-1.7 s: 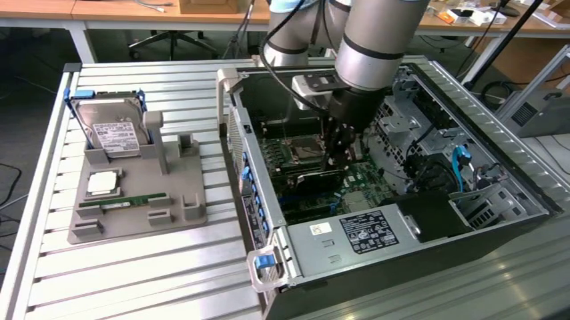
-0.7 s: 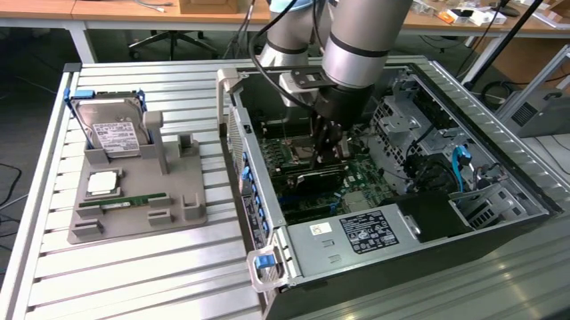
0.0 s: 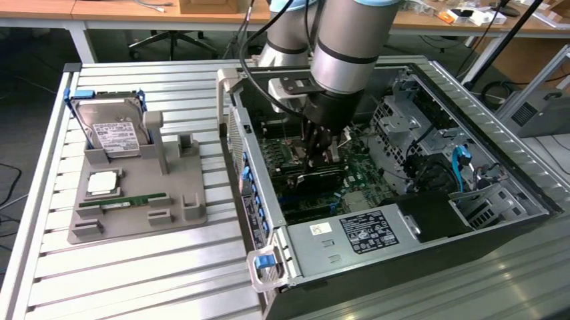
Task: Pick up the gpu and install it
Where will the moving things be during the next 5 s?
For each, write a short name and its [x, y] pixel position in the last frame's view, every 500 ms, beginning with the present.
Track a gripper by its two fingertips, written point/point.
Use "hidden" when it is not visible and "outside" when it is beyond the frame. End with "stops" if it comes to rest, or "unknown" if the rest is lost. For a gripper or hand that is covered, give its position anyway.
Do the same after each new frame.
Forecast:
gripper: [309, 167]/[309, 167] [307, 167]/[307, 168] [307, 168]/[307, 169] [307, 169]/[307, 170] [306, 170]/[306, 171] [306, 171]/[306, 172] [306, 171]/[307, 171] [308, 166]/[308, 166] [301, 166]/[301, 167] [291, 166]/[291, 166] [285, 161]/[285, 161]

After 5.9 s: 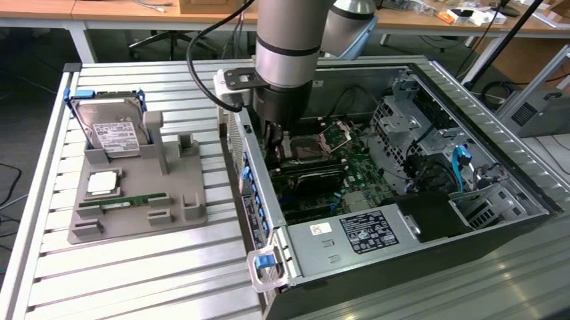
gripper: [272, 163]/[272, 163] [272, 167]/[272, 168] [272, 170]/[272, 171] [272, 172]/[272, 172] [273, 173]/[273, 173] [273, 174]/[273, 175] [273, 175]/[273, 175] [274, 176]/[274, 176] [274, 174]/[274, 174] [275, 165]/[276, 166] [276, 163]/[276, 163]

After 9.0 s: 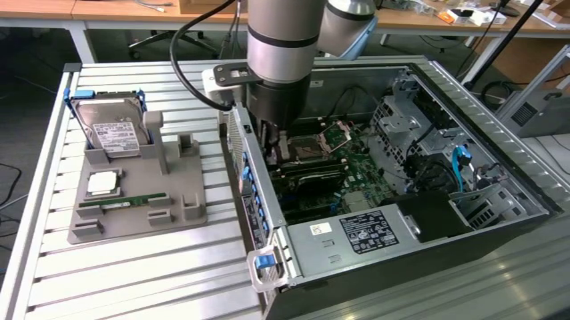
gripper: [269, 165]/[269, 166] [278, 164]/[278, 165] [290, 165]/[290, 166] [300, 167]/[300, 167] [312, 166]/[312, 167] [314, 168]/[314, 168] [312, 167]/[312, 167] [311, 169]/[311, 169] [310, 171]/[310, 171] stops

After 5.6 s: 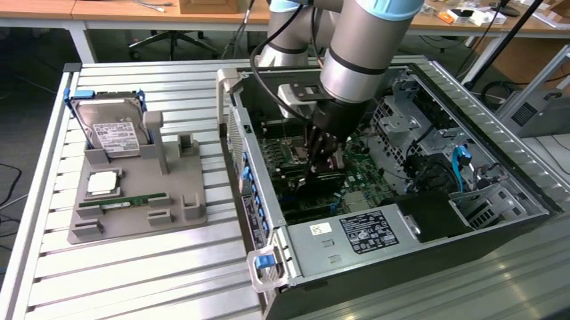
gripper: [310, 174]/[310, 174] [311, 171]/[311, 171] [310, 170]/[310, 170] [304, 171]/[304, 171] [301, 170]/[301, 170] [299, 168]/[299, 168] [293, 168]/[293, 169] [285, 170]/[285, 170] [282, 170]/[282, 170] [279, 170]/[279, 170] [274, 171]/[274, 171]

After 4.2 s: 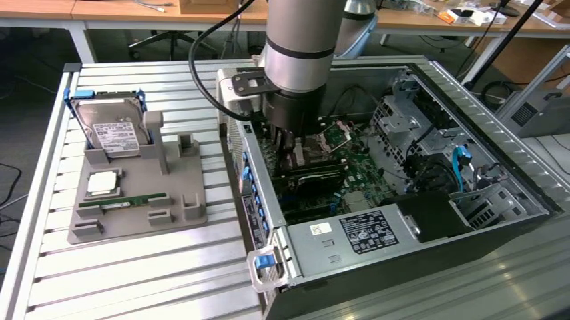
gripper: [282, 170]/[282, 170] [276, 170]/[276, 171] [273, 171]/[274, 171] [273, 171]/[273, 171] [270, 171]/[270, 172] stops

